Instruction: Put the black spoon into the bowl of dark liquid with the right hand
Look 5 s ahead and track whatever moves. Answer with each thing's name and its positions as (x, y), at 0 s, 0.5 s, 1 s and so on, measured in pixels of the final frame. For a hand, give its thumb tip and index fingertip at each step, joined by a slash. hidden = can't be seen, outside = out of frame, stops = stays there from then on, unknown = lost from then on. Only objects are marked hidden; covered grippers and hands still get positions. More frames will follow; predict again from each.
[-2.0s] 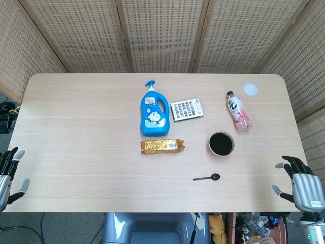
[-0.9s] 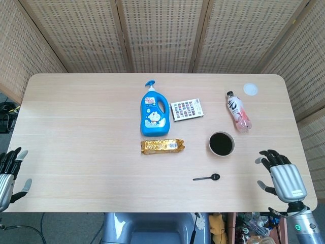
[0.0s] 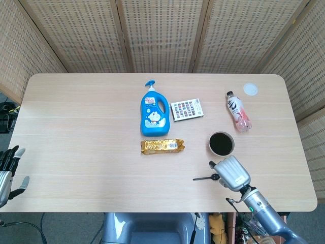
black spoon: (207, 178) (207, 178) (207, 178) (207, 178) (207, 178) (207, 178) (207, 176) (208, 178) (208, 173) (210, 162) (213, 148)
right robot hand: (220, 181)/(211, 167) (209, 180)/(201, 170) (202, 181)/(194, 172) (200, 181)/(192, 174) (200, 181)/(194, 176) (200, 181)/(197, 177) (203, 182)/(199, 179) (205, 184)/(200, 180) (206, 179)/(202, 175) (207, 168)/(203, 163) (207, 151)/(204, 145)

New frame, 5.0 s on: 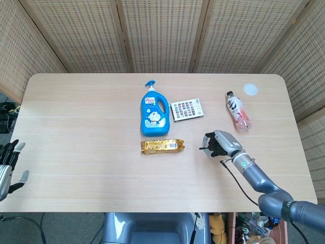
black spoon: (213, 148) (215, 146) (221, 145) (223, 147) (222, 143) (224, 146) (224, 142) (221, 145) stops
left robot hand: (27, 171)/(24, 143) (26, 171)/(23, 144) (26, 172)/(22, 144) (27, 172)/(23, 144) (24, 173)/(20, 146) (26, 173)/(23, 146) (23, 175)/(20, 147) stops
right robot hand: (207, 151)/(204, 145) (209, 148)/(207, 143) (216, 146)/(215, 141) (218, 148)/(217, 144) (217, 144)/(216, 140) (220, 146)/(219, 142) (218, 141)/(218, 137) (215, 145)/(215, 141) (216, 144)/(215, 140) (220, 143)/(219, 139) (219, 145)/(218, 139)

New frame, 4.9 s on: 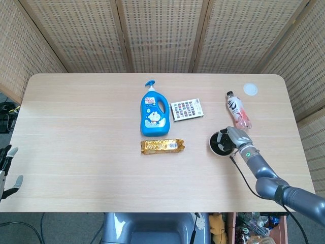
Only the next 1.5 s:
right robot hand: (219, 145)/(218, 141) (218, 148)/(217, 130) (242, 148)/(244, 131) (256, 163)/(256, 140)

